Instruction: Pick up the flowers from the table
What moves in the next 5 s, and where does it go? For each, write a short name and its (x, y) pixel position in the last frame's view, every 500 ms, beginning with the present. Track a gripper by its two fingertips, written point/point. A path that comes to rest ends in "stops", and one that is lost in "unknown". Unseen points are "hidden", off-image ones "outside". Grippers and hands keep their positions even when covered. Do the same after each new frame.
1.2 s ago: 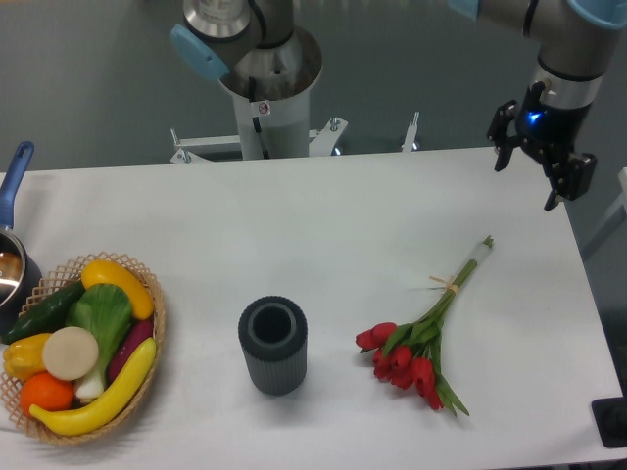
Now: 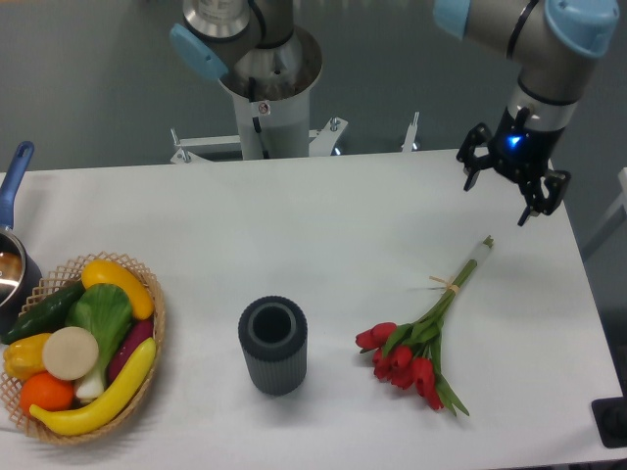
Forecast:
bouquet of red tulips: (421, 337) (421, 337) (421, 337) (421, 337) (421, 337) (421, 337) (421, 337) (421, 337) (421, 337) (429, 338) (440, 340)
gripper: (520, 221)/(470, 190) (497, 255)/(447, 227) (486, 281)/(438, 254) (472, 303)/(425, 277) (466, 324)/(420, 297) (457, 329)/(411, 302) (452, 330)/(408, 302) (449, 328)/(411, 305) (446, 327)/(419, 312) (443, 324)/(429, 316) (450, 323)/(437, 317)

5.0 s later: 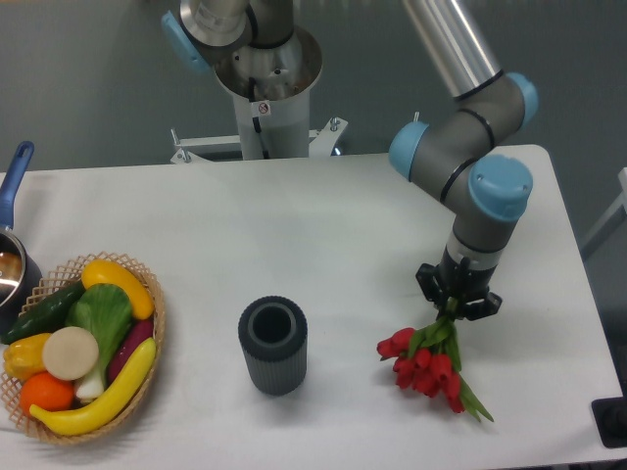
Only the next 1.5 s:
bouquet of red tulips: (440, 340) (442, 334) (443, 323) (438, 297)
gripper: (450, 323)/(437, 317) (479, 311)/(464, 305) (455, 308)/(437, 302) (453, 279)/(433, 272)

